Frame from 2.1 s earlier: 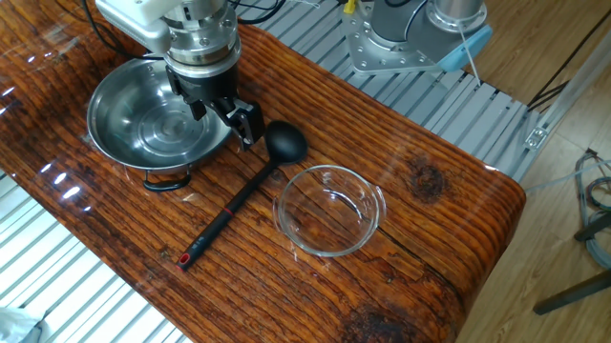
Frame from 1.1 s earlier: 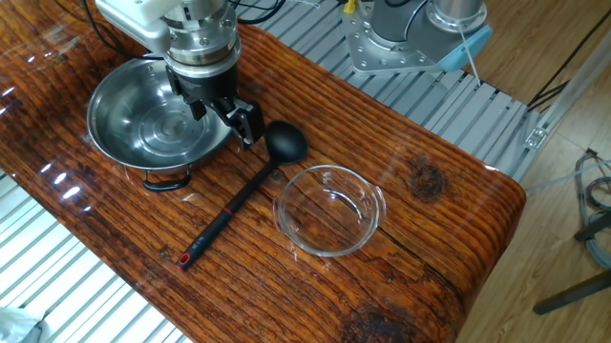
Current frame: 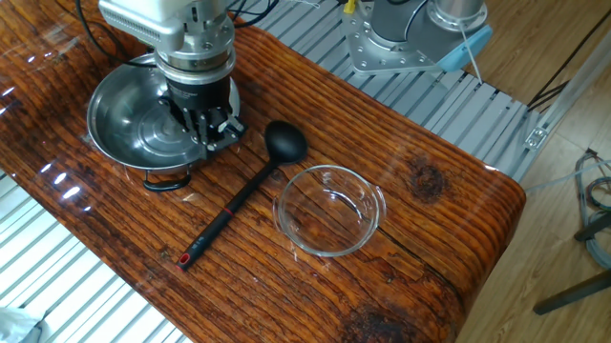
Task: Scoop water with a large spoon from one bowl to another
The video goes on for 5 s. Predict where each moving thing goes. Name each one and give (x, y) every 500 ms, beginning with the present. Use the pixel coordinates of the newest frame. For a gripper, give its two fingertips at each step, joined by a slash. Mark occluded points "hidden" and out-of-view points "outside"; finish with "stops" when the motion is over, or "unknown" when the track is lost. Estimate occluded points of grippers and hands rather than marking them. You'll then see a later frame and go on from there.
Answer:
gripper: (208, 152)/(207, 152) (210, 157)/(209, 156) (219, 168)/(219, 168) (225, 171)/(225, 171) (225, 173)/(224, 173) (224, 173)/(224, 173) (224, 175)/(224, 175) (224, 175)/(223, 174) (227, 168)/(226, 168) (234, 157)/(234, 156) (237, 153)/(232, 150)

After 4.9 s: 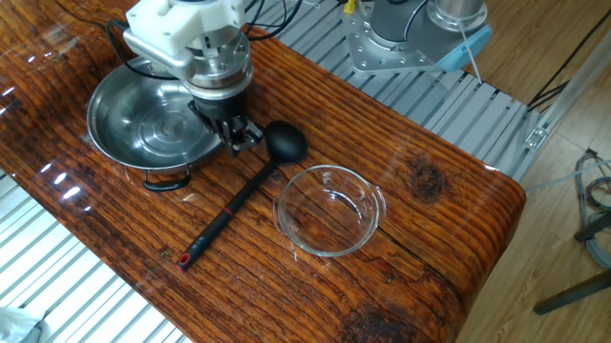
gripper: (236, 152)/(234, 150) (240, 165)/(228, 158) (244, 182)/(220, 170) (246, 194)/(219, 181) (246, 200)/(218, 188) (228, 195)/(228, 195) (229, 190)/(229, 190) (239, 190)/(229, 183) (248, 199)/(229, 187) stops

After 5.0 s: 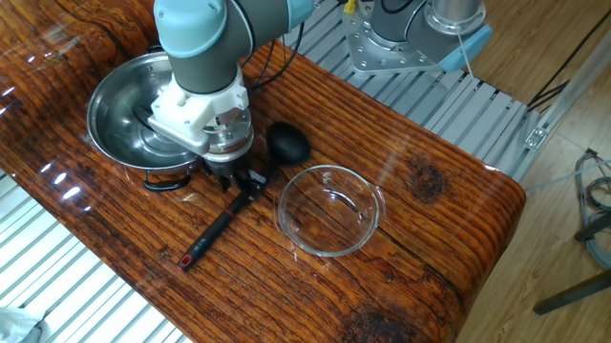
black ladle with red accents: (248, 193) (247, 192) (245, 192) (241, 190) (240, 191) (242, 192) (239, 191) (236, 189) (236, 180) stops
gripper: (250, 200)/(227, 188) (250, 211)/(228, 199) (244, 214)/(226, 204) (237, 213)/(225, 206) (232, 210)/(230, 209) (235, 213)/(234, 213) (231, 210)/(231, 210) (228, 208)/(228, 208) (228, 201)/(227, 201) (229, 192)/(229, 191) (229, 194)/(228, 194)

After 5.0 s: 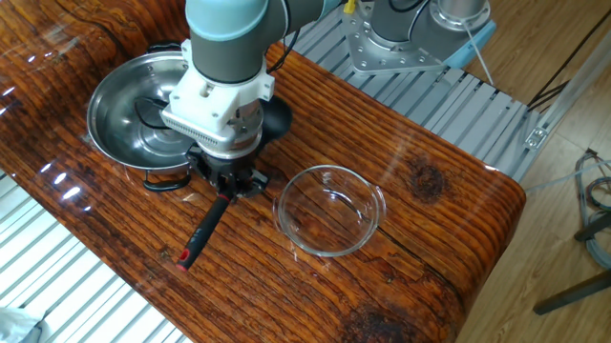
black ladle with red accents: (237, 176) (233, 186) (232, 173) (212, 157) (193, 157) (180, 162) (175, 162) (174, 163) (173, 166) (176, 168) (179, 165)
gripper: (229, 194)/(228, 194) (228, 205)/(228, 204) (225, 192)/(224, 192) (210, 176)/(209, 176) (195, 178)/(194, 178) (186, 182)/(185, 182) (183, 181)/(182, 182) (183, 183)/(182, 183) (183, 186)/(182, 186) (186, 187)/(185, 187) (190, 185)/(190, 185)

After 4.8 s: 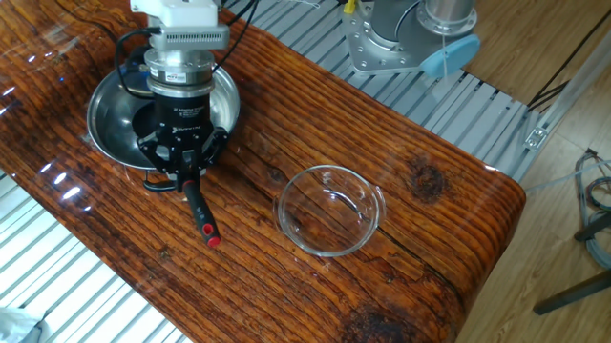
black ladle with red accents: (179, 167) (179, 163) (180, 160) (180, 163) (183, 163) (191, 170) (196, 178) (198, 177) (200, 172) (200, 177) (200, 177)
gripper: (189, 186)/(188, 187) (192, 183)/(190, 183) (192, 180)/(185, 181) (197, 178)/(181, 181) (201, 181)/(181, 184) (206, 184)/(185, 187) (211, 185)/(185, 190) (229, 192)/(199, 199) (238, 196)/(209, 203) (239, 203)/(210, 210) (231, 214)/(202, 221)

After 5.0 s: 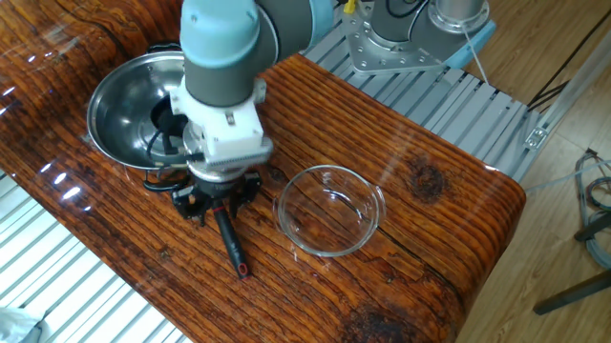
black ladle with red accents: (200, 177) (198, 179) (198, 179) (206, 177) (213, 171) (207, 167) (201, 162) (199, 160) (205, 158) (211, 157) (217, 156)
gripper: (231, 213)/(202, 220) (230, 219)/(201, 226) (234, 215)/(206, 221) (223, 212)/(214, 214) (218, 207)/(218, 207) (215, 204)/(215, 204) (206, 198)/(205, 198) (209, 189)/(208, 189) (218, 183)/(218, 183) (225, 179)/(224, 179) (229, 184)/(228, 184)

